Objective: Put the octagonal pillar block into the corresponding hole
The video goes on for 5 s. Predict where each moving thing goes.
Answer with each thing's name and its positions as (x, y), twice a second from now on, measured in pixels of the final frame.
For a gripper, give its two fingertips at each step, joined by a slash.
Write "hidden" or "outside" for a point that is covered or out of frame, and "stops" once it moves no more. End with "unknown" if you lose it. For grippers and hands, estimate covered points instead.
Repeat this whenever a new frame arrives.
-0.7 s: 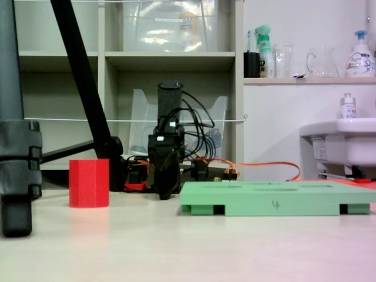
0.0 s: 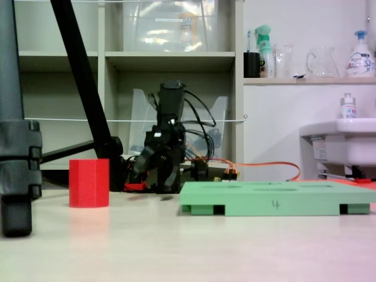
red octagonal pillar block: (89, 183) (89, 183) (89, 183) (89, 183) (90, 183) (90, 183) (100, 179) (146, 163) (191, 147) (211, 154) (224, 157)
black robot gripper: (135, 176)/(167, 187) (108, 148)/(149, 159) (84, 135)/(133, 147) (70, 147)/(121, 159) (65, 157)/(116, 169) (64, 165)/(115, 175) (73, 168)/(123, 176) (122, 150)/(169, 158) (172, 132)/(216, 139) (191, 140)/(237, 145) (203, 144)/(249, 148)

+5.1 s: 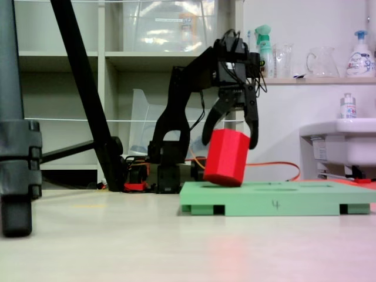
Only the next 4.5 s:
red octagonal pillar block: (227, 157) (230, 157) (224, 160) (224, 161) (224, 161) (224, 162) (225, 171) (223, 176) (221, 182) (221, 182)
black robot gripper: (205, 145)/(251, 149) (209, 145)/(256, 149) (203, 146)/(249, 152) (203, 147)/(249, 153) (204, 148)/(250, 154) (204, 149)/(250, 155) (205, 157)/(251, 164) (200, 159)/(248, 167) (190, 148)/(229, 155) (180, 114)/(190, 115)

